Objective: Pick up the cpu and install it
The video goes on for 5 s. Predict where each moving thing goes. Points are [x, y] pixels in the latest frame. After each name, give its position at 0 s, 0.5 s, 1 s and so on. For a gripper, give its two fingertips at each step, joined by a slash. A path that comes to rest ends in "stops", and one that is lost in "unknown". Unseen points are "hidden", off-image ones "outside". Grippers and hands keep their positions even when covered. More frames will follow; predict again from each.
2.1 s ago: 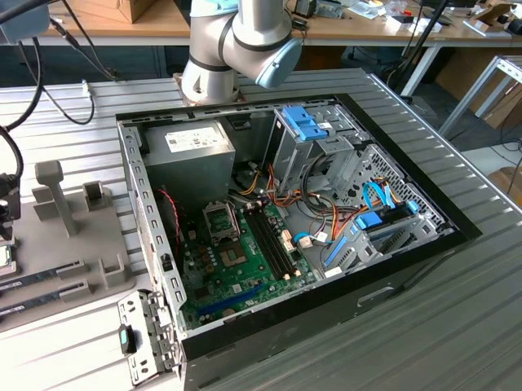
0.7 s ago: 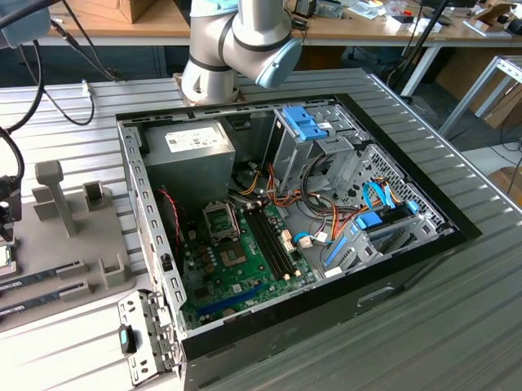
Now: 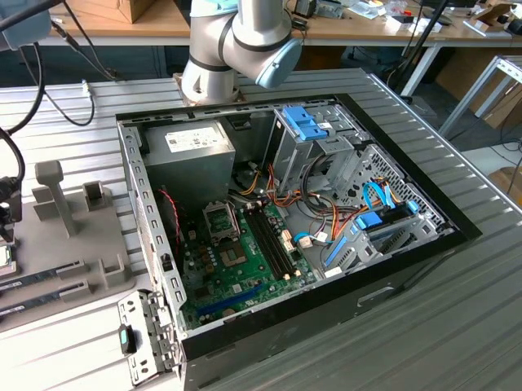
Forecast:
gripper: [7, 237]/outside [8, 238]/outside [8, 238]/outside [8, 239]/outside [9, 239]/outside [9, 240]/outside [10, 240]/outside [10, 241]/outside [11, 243]/outside [11, 245]/outside [12, 248]/outside

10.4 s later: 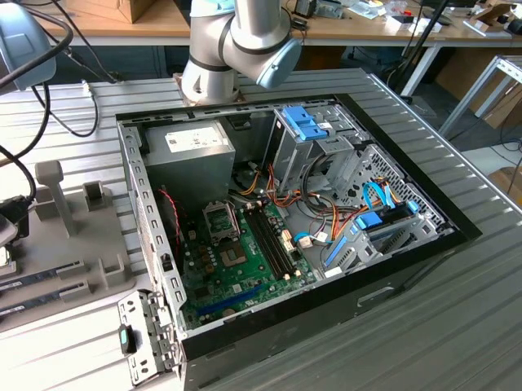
silver CPU chip: [2, 257] [2, 257] [2, 257] [2, 257] [2, 256] [2, 256] [1, 255] [1, 252] [0, 249] [0, 246] [0, 244]
gripper: [13, 253]/outside [13, 253]/outside [12, 253]/outside [10, 254]/outside [10, 254]/outside [9, 254]/outside [8, 252]/outside [6, 249]/outside [5, 245]/outside [5, 244]/outside [2, 240]/outside

